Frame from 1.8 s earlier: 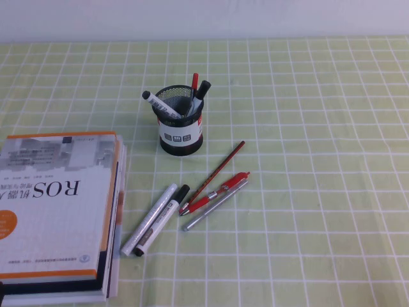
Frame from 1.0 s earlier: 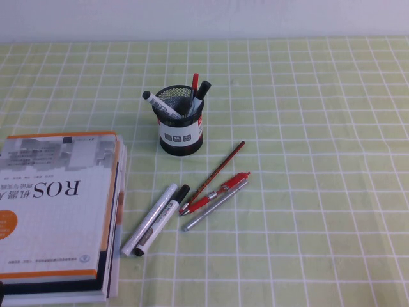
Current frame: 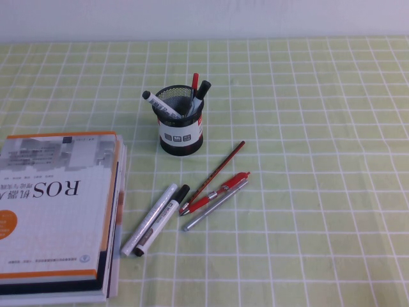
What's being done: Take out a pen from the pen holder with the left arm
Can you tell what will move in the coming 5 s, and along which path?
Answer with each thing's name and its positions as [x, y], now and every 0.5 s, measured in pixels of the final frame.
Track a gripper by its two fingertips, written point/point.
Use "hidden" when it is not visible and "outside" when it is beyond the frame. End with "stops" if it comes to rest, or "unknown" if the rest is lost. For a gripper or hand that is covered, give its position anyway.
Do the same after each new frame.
robot's left gripper: outside outside outside [27, 146]/[27, 146] [91, 127]/[107, 128] [112, 133]/[139, 126] [138, 101]/[163, 93] [141, 88]/[165, 79] [147, 88]/[170, 79] [151, 86]/[166, 80] [156, 84]/[160, 82]

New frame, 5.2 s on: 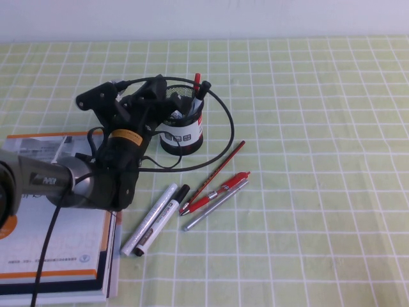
white whiteboard marker with black cap: [172, 110] [173, 94] [152, 94] [132, 132] [133, 180] [177, 188] [204, 196] [213, 198] [212, 201] [210, 196] [213, 208]
black pencil with red end: [192, 107] [180, 115] [174, 111] [174, 107] [174, 109] hidden hidden [174, 109] [174, 109] [174, 109] hidden
robot's left gripper: [158, 82]/[162, 81] [164, 52]/[168, 51] [149, 27]/[155, 28] [146, 79]/[152, 81] [166, 143]/[171, 146] [211, 165]/[215, 169] [230, 176]/[234, 180] [241, 179]/[244, 183] [241, 187]/[244, 191] [238, 180]/[247, 191] [241, 151]/[252, 162]

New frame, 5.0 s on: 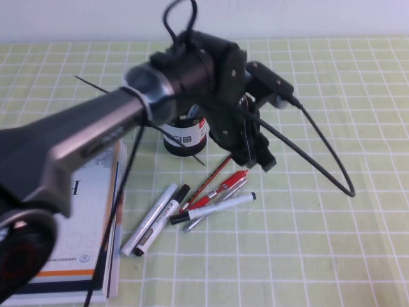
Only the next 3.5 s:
white whiteboard marker with black cap: [213, 208] [234, 262] [251, 292] [261, 306] stops
robot's left gripper: [241, 151]/[252, 162] [220, 138]/[220, 138] [197, 106]/[197, 106] [93, 163]/[93, 163] [37, 206]/[37, 206] outside outside outside

